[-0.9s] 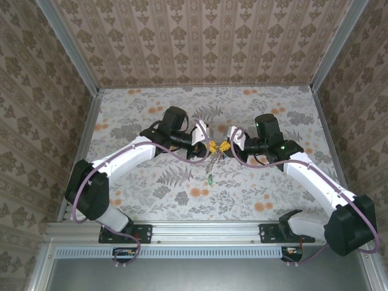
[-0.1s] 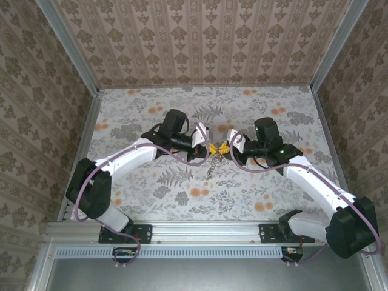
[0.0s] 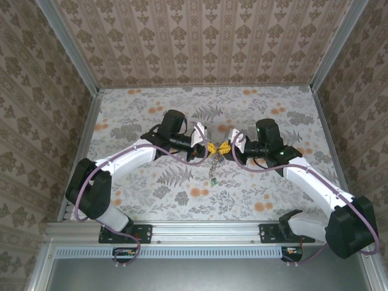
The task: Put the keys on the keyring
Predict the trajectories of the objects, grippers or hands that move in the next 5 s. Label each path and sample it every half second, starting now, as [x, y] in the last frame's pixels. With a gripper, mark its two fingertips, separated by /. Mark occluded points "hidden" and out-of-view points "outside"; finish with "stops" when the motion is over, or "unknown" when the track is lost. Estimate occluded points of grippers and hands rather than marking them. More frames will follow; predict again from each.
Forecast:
large metal keyring plate: [215, 164] [212, 161] [212, 163] [210, 162] [195, 156] [200, 171] [204, 180] [205, 179] [205, 178] [205, 178] [203, 175]
key with green tag: [214, 181] [209, 176] [207, 175] [209, 178] [193, 172] [197, 177] [201, 185] [202, 188] [202, 188] [202, 188] [199, 187]
key with solid red tag: hidden hidden hidden hidden hidden [216, 177] [221, 182] [224, 186] [224, 186] [222, 186] [220, 184]
key with red and white tag: [219, 158] [219, 156] [219, 158] [217, 156] hidden hidden hidden [222, 166] [222, 165] hidden hidden
robot's left gripper: [216, 152]/[216, 152] [216, 149]/[216, 151] [216, 153]/[216, 153] [213, 150]/[213, 150] [197, 145]/[197, 145] [208, 166]/[208, 166] [216, 174]/[216, 176] [209, 169]/[210, 173] [191, 170]/[196, 172] [193, 172]/[198, 173] [198, 159]/[202, 159]
robot's right gripper: [219, 151]/[220, 148] [219, 148]/[219, 148] [218, 152]/[218, 151] [222, 159]/[224, 153] [228, 148]/[233, 140] [239, 140]/[248, 135] [246, 139]/[257, 137] [225, 156]/[233, 156] [217, 179]/[225, 179] [213, 180]/[218, 181] [210, 175]/[214, 176]

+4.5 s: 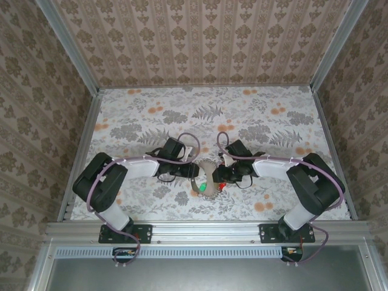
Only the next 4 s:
large metal keyring plate: [205, 178] [203, 175] [200, 172] stops
key with green tag: [202, 188] [199, 187] [196, 186] stops
robot's left gripper: [193, 172]/[198, 173] [198, 159]/[202, 159] [183, 136]/[188, 138] [143, 134]/[164, 137] [112, 143]/[134, 142] [121, 140]/[142, 142] [123, 138]/[143, 140] [122, 137]/[142, 139] [119, 138]/[140, 138]
robot's right gripper: [213, 180]/[218, 181] [210, 174]/[214, 175] [219, 158]/[230, 158] [259, 146]/[283, 145] [264, 147]/[287, 146] [258, 138]/[280, 135] [260, 136]/[281, 134] [261, 135]/[282, 135] [263, 134]/[284, 136]

